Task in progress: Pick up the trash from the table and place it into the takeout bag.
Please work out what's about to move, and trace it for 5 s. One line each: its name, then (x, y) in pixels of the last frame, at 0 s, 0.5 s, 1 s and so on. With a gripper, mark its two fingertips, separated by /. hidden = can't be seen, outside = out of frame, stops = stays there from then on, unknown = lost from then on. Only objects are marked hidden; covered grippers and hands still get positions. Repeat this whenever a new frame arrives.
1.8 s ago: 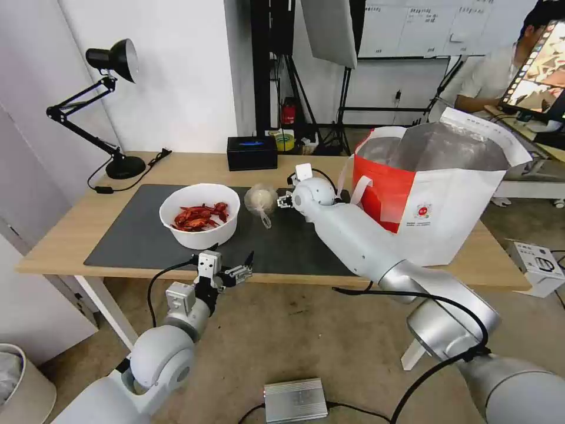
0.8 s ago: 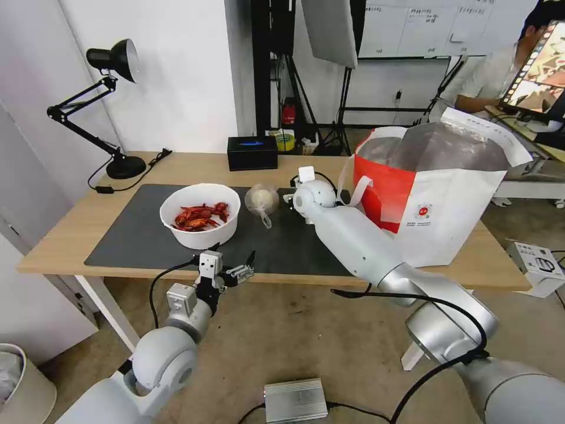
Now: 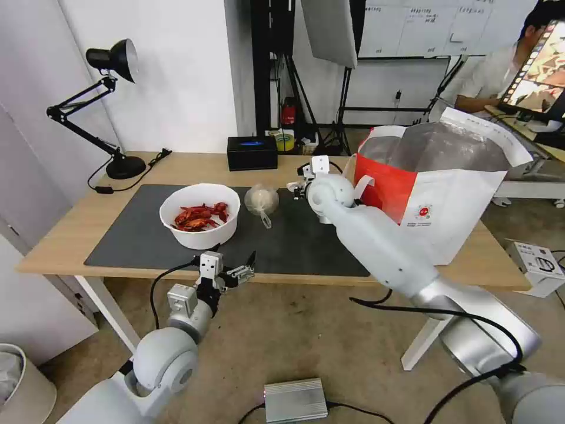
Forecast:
crumpled white tissue: (294, 186) (290, 202) (283, 198) (307, 148) (342, 120) (377, 130) (395, 139) (410, 140) hidden hidden hidden
robot's left gripper: (218, 245)/(255, 253) (219, 248)/(256, 255) (216, 247)/(253, 255) (214, 247)/(251, 254) (212, 249)/(250, 255) (214, 251)/(252, 258) (214, 250)/(252, 257) (215, 248)/(253, 255) (216, 246)/(254, 254) (215, 246)/(252, 254) (207, 242)/(246, 249)
robot's right gripper: (303, 190)/(303, 190) (296, 207)/(296, 207) (289, 201)/(289, 201) (305, 152)/(305, 152) (353, 117)/(353, 117) (391, 138)/(391, 138) (409, 143)/(395, 143) (437, 142)/(398, 141) (451, 139)/(404, 138) (416, 125)/(372, 124) (370, 160)/(330, 171)

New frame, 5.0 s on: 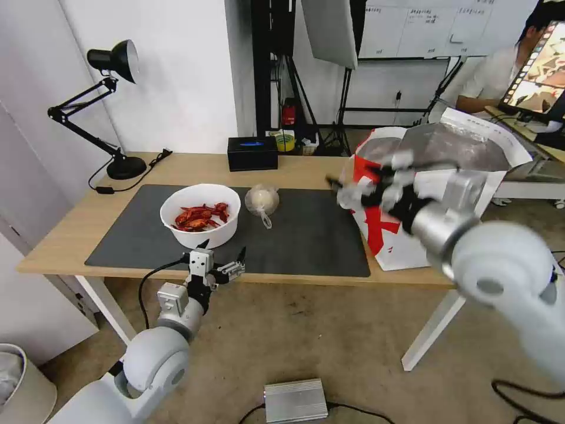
robot's right gripper: (370, 160)/(330, 171) (364, 214)/(326, 228) (372, 254)/(334, 267) (384, 261)/(343, 272) (377, 271)/(338, 282) (373, 274)/(335, 285) (350, 230)/(316, 239) (325, 219)/(295, 226) (302, 193)/(273, 200) (288, 180)/(261, 187) (279, 184)/(254, 194)

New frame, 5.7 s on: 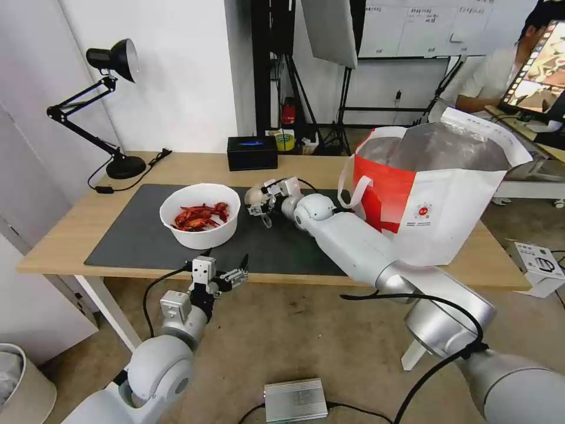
bun in a clear plastic bag: (260, 201) (259, 200) (263, 198) (277, 193) (296, 183) (320, 168) (343, 153) (380, 141) (425, 129) (445, 126) (444, 136)
robot's left gripper: (210, 250)/(248, 256) (211, 250)/(249, 256) (211, 250)/(249, 256) (211, 248)/(249, 254) (209, 247)/(248, 253) (208, 248)/(247, 254) (193, 253)/(233, 258) (193, 256)/(234, 260) stops
robot's right gripper: (270, 195)/(246, 206) (270, 196)/(248, 207) (271, 200)/(262, 204) (282, 193)/(281, 193) (296, 207)/(295, 207) (325, 215)/(324, 216) (328, 194)/(326, 195) (397, 119)/(394, 120) (436, 122)/(434, 122) (446, 135)/(437, 135) (462, 138)/(427, 138)

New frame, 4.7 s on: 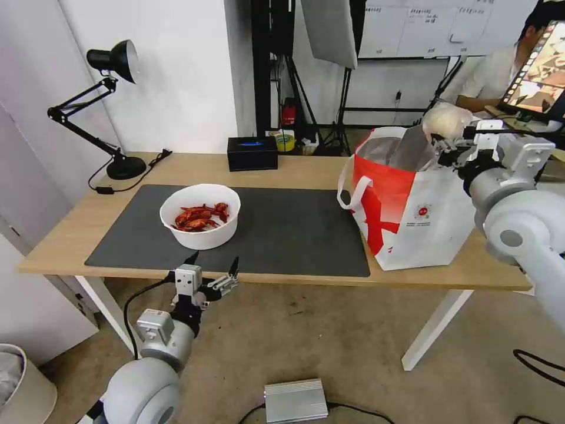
bun in a clear plastic bag: (447, 127) (443, 141) (443, 149) (449, 153) (453, 155) (453, 155) hidden hidden hidden hidden hidden
robot's left gripper: (196, 254)/(238, 259) (196, 254)/(237, 259) (197, 256)/(238, 261) (206, 254)/(247, 261) (209, 254)/(250, 261) (211, 255)/(251, 262) (210, 254)/(250, 262) (209, 253)/(249, 260) (202, 250)/(242, 256) (195, 250)/(236, 255) (194, 251)/(234, 256)
robot's right gripper: (452, 135)/(434, 135) (469, 140)/(424, 141) (471, 150)/(424, 151) (485, 160)/(438, 151) (478, 166)/(437, 149) (479, 149)/(435, 140) (476, 142)/(429, 144) (477, 145)/(430, 145) (417, 115)/(377, 125) (384, 191)/(345, 205) (389, 246)/(348, 256)

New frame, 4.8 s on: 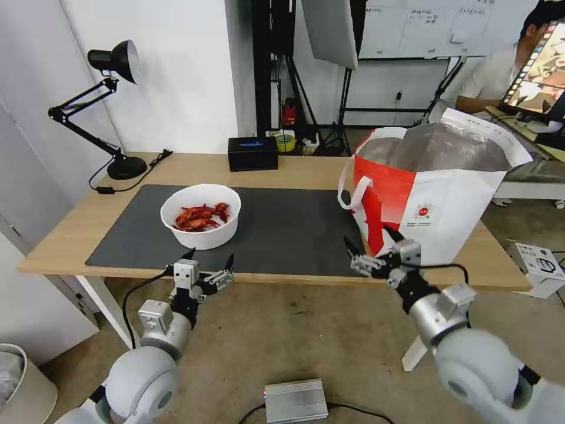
white bowl of crayfish shells: (200, 216) (200, 216) (200, 216) (200, 216) (200, 216) (200, 216) (202, 216) (205, 216) (211, 209) (219, 197) (228, 185)
robot's left gripper: (193, 250)/(233, 255) (194, 253)/(234, 258) (194, 254)/(234, 260) (175, 244)/(215, 245) (140, 227)/(180, 217) (149, 222)/(184, 212) (156, 227)/(188, 215) (170, 222)/(182, 217) (176, 218)/(176, 218) (178, 210)/(179, 210) (189, 176)/(189, 176)
robot's right gripper: (386, 229)/(345, 241) (390, 271)/(349, 280) (392, 274)/(351, 283) (390, 274)/(349, 283) (385, 268)/(344, 278) (387, 269)/(347, 279) (388, 269)/(349, 278) (390, 269)/(351, 277) (390, 268)/(350, 276) (387, 269)/(347, 276) (385, 269)/(345, 277)

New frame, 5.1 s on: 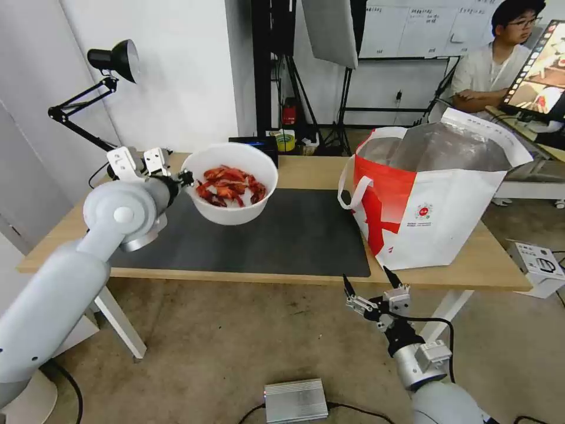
white bowl of crayfish shells: (230, 183) (250, 165) (275, 145) (304, 122) (336, 111) (368, 108) (400, 114) (403, 130) (401, 134) (397, 138) (382, 148)
robot's left gripper: (191, 170)/(192, 170) (204, 146)/(204, 146) (238, 136)/(238, 136) (263, 107)/(263, 107) (292, 89)/(292, 89) (317, 85)/(317, 85) (355, 92)/(355, 92) (362, 111)/(362, 111) (362, 113)/(362, 113) (358, 113)/(358, 113) (363, 108)/(372, 108)

